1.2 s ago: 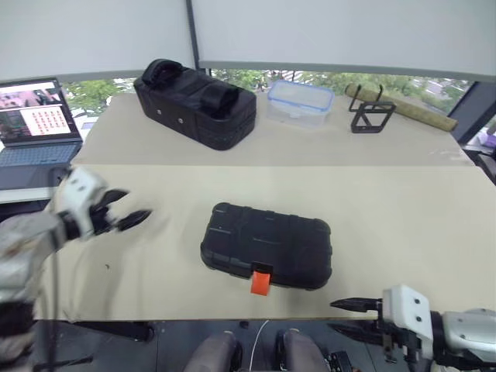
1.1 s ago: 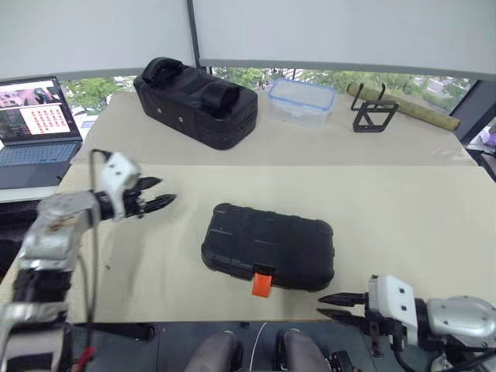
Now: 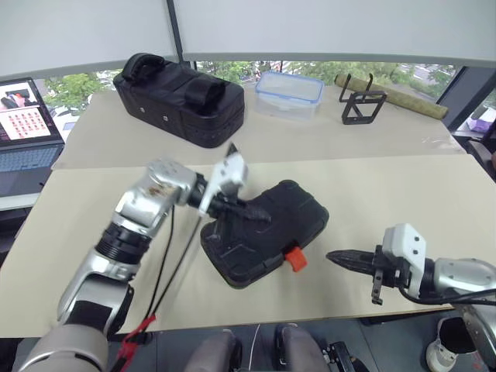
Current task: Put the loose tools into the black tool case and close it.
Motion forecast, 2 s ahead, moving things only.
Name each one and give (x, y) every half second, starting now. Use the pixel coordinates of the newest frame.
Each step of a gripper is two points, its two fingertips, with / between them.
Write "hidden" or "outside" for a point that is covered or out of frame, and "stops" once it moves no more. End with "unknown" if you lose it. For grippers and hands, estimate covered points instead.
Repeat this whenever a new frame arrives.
left gripper: (269, 215)/(271, 220) (269, 231)/(272, 236) (277, 230)/(277, 235) (278, 228)/(277, 233) (254, 222)/(250, 231)
right gripper: (326, 254)/(326, 257) (310, 261)/(310, 264) (296, 262)/(296, 265) (300, 260)/(299, 263) (330, 253)/(325, 264)

